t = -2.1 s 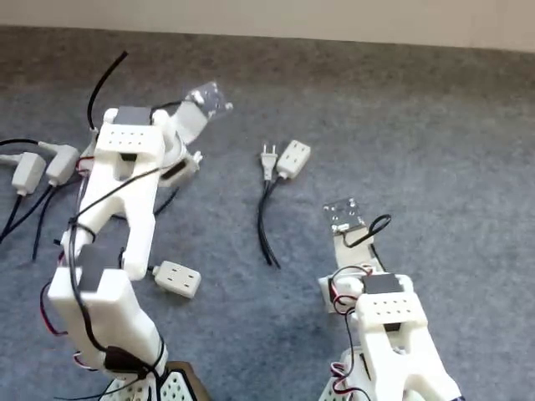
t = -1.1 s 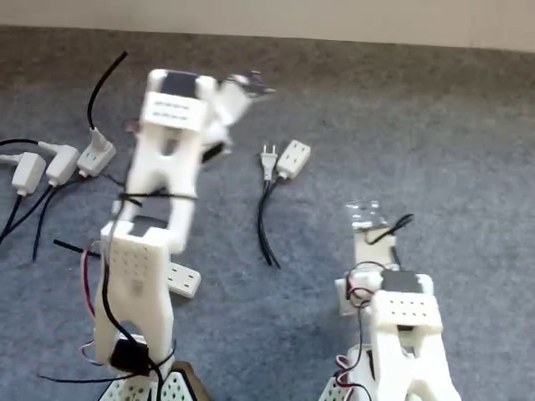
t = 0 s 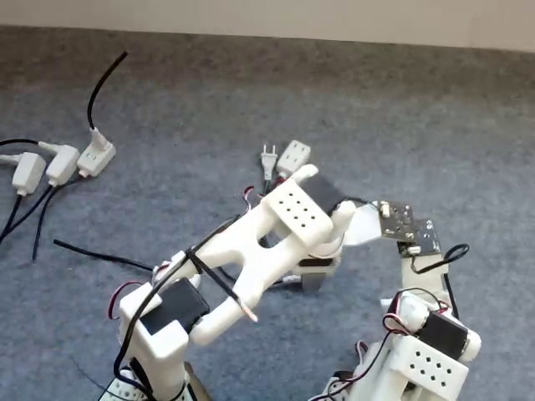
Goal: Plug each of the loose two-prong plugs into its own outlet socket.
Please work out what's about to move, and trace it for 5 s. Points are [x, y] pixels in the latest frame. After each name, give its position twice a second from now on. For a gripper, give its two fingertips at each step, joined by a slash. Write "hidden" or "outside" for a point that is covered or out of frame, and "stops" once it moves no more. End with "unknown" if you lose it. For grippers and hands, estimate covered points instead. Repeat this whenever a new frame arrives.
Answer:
white two-prong plug with black cord: [304, 277] [304, 277] [304, 277] [304, 277] [304, 277] [301, 284] [297, 294] [274, 269] [257, 224] [256, 217] [248, 223]
left gripper: [304, 261]/[311, 292] [164, 157]/[212, 171] [113, 206]/[156, 212] [87, 243]/[133, 247] [87, 253]/[130, 256] [86, 252]/[130, 255] [86, 251]/[130, 254] [82, 241]/[127, 248] [75, 164]/[135, 170] [109, 187]/[185, 204] [133, 201]/[218, 226]
right gripper: [409, 315]/[396, 314] [395, 306]/[380, 307] [322, 255]/[318, 282] [302, 262]/[298, 288] [298, 272]/[296, 299] [298, 278]/[294, 299] [298, 287]/[293, 302] [278, 263]/[268, 275] [264, 221]/[250, 226] [263, 215]/[248, 217] [255, 220]/[240, 223]

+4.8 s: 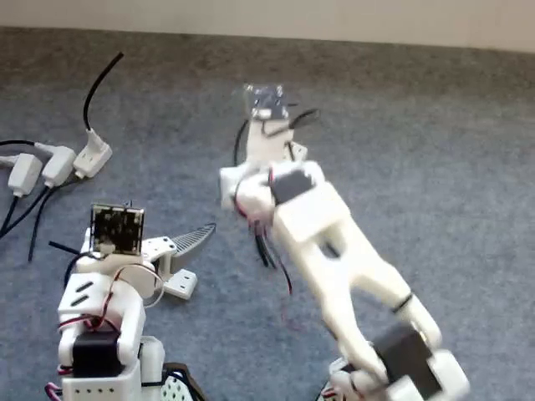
white two-prong plug with black cord: [255, 213] [237, 238] [230, 244] [253, 237] [269, 236] [270, 242] [257, 243] [230, 247] [210, 256] [195, 265] [185, 272]
left gripper: [130, 201]/[216, 225] [137, 201]/[221, 229] [145, 211]/[224, 241] [153, 205]/[233, 239] [151, 203]/[228, 234] [114, 179]/[197, 201] outside outside outside outside outside
right gripper: [262, 211]/[247, 212] [244, 234]/[230, 238] [237, 239]/[222, 244] [260, 232]/[245, 237] [276, 231]/[261, 236] [277, 237]/[263, 242] [264, 238]/[250, 242] [237, 243]/[223, 246] [217, 252]/[203, 253] [203, 260]/[188, 261] [194, 267]/[179, 267]

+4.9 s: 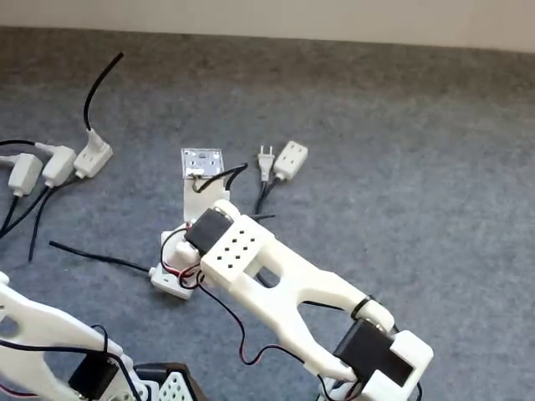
white two-prong plug with black cord: [186, 271] [184, 277] [228, 261] [269, 251] [281, 244] [287, 231] [276, 232] [252, 233] [256, 262] [284, 312] [285, 315]
left gripper: outside outside outside outside [36, 168]/[93, 172] [128, 168]/[201, 196] [157, 185]/[235, 222] [172, 206]/[246, 245] [169, 213]/[244, 248] [151, 209]/[228, 234] [139, 204]/[217, 224]
right gripper: [194, 266]/[179, 266] [192, 272]/[177, 271] [237, 252]/[222, 251] [277, 243]/[262, 244] [287, 232]/[272, 237] [291, 214]/[275, 218] [281, 216]/[265, 221] [256, 221]/[241, 227] [259, 247]/[244, 253] [289, 289]/[272, 295] [290, 296]/[274, 302]

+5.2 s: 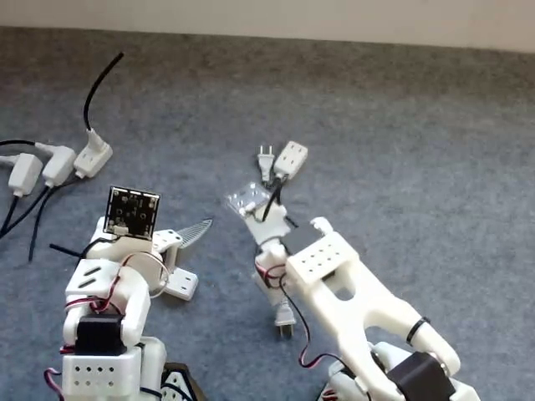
white two-prong plug with black cord: [285, 317] [299, 318] [313, 320] [324, 323] [327, 334] [321, 316] [308, 272] [257, 206] [240, 187] [235, 210] [240, 229]
left gripper: [134, 202]/[212, 220] [133, 203]/[211, 220] [131, 203]/[209, 221] [131, 204]/[208, 221] [131, 204]/[209, 221] [131, 202]/[209, 220] [129, 197]/[209, 217] [149, 198]/[229, 231] [168, 198]/[246, 237] stops
right gripper: [290, 298]/[275, 305] [304, 302]/[289, 309] [317, 306]/[302, 313] [328, 311]/[314, 319] [330, 323]/[315, 330] [325, 306]/[311, 314] [313, 267]/[299, 272] [263, 196]/[248, 201] [245, 166]/[230, 172] [239, 184]/[223, 190] [239, 206]/[223, 214]

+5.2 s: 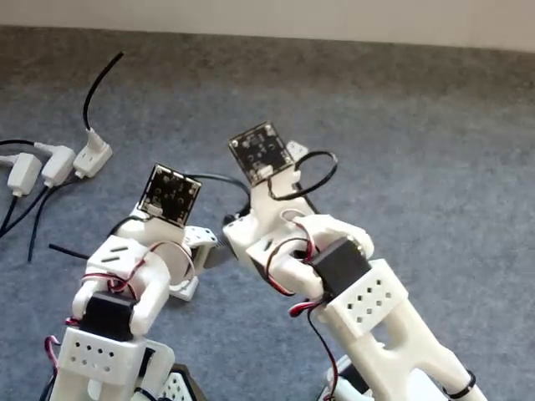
white two-prong plug with black cord: [246, 234] [259, 234] [273, 234] [268, 235] [252, 238] [235, 241] [194, 248] [179, 256] [185, 261] [269, 239] [298, 258]
right gripper: [242, 213]/[227, 221] [259, 219]/[245, 227] [276, 225]/[262, 234] [273, 229]/[260, 238] [257, 233]/[243, 241] [241, 236]/[227, 244] [200, 244]/[186, 251] [186, 252]/[171, 259] [191, 257]/[178, 265] [274, 234]/[262, 244] [302, 253]/[291, 264]

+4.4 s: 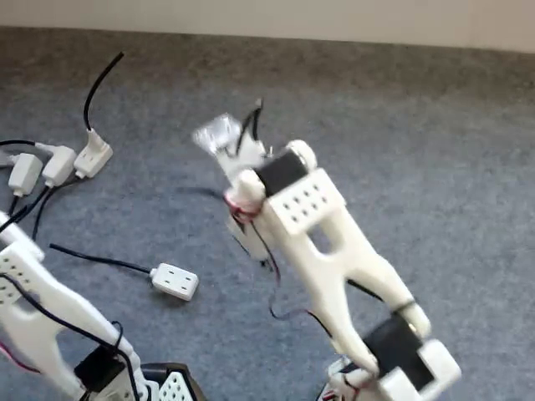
white two-prong plug with black cord: [263, 236] [292, 254] [321, 273] [321, 273] [321, 273] [319, 269] [306, 256] [266, 234] [253, 241] [241, 248] [236, 257]
white outlet socket with black cord: [175, 282] [175, 282] [175, 282] [197, 283] [218, 285] [232, 285] stops
left gripper: outside outside [155, 267]/[166, 317] [175, 273]/[183, 322] [195, 278]/[200, 327] [174, 258]/[194, 296] [88, 216]/[137, 230] [4, 233]/[35, 236] outside outside outside
right gripper: [268, 231]/[257, 241] [297, 249]/[285, 260] [325, 268]/[314, 279] [325, 268]/[314, 279] [325, 268]/[314, 279] [324, 264]/[313, 275] [312, 251]/[300, 261] [272, 230]/[258, 239] [260, 237]/[246, 245] [247, 244]/[233, 251] [243, 254]/[228, 260]

